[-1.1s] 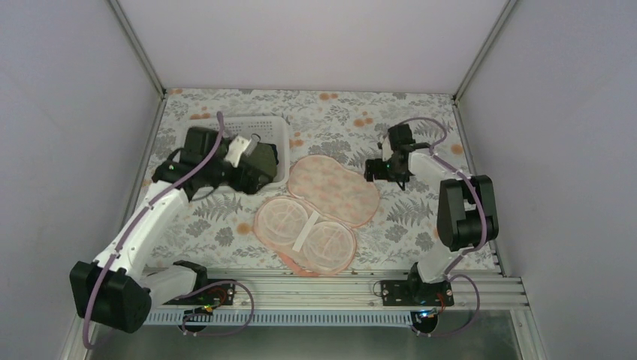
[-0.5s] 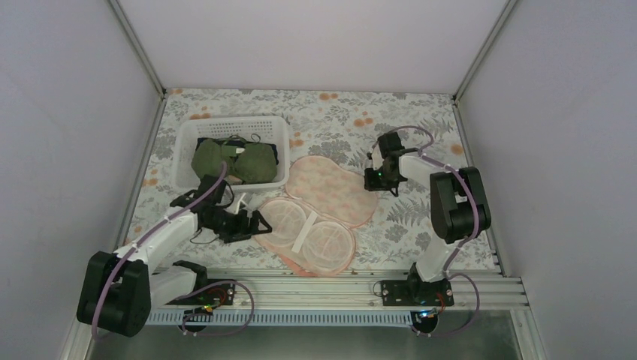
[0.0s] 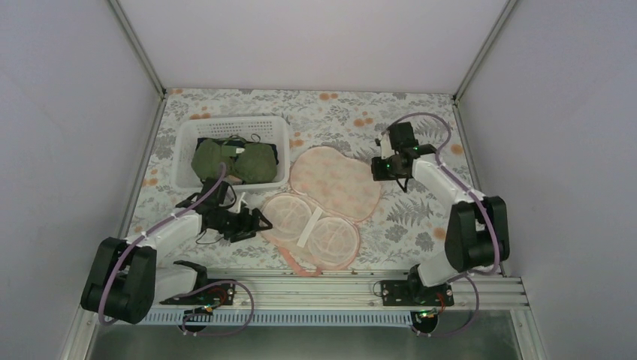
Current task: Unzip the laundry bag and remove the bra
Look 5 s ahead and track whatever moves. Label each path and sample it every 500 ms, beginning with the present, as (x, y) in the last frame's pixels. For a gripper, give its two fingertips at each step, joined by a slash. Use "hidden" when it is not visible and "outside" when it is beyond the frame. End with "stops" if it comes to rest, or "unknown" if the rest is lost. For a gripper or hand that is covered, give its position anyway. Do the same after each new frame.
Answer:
peach floral mesh laundry bag: (322, 208) (326, 202) (328, 197) (323, 212) (318, 226) stops
robot's left gripper: (255, 234)/(271, 226) (271, 227)/(279, 223) (283, 221)/(284, 221) (283, 216)/(283, 216) (280, 216)/(281, 215) (260, 215)/(273, 208) (246, 200)/(260, 192) (198, 116)/(231, 125) (169, 139)/(204, 142) (191, 155)/(222, 160) (195, 152)/(227, 158)
robot's right gripper: (374, 173)/(375, 173) (380, 167)/(381, 167) (375, 164)/(375, 164) (329, 223)/(329, 222) (322, 257)/(323, 256) (307, 230)/(328, 214) (339, 139)/(366, 134) (374, 111)/(405, 110) (395, 132)/(426, 132) (389, 153)/(419, 150) (386, 157)/(415, 153)

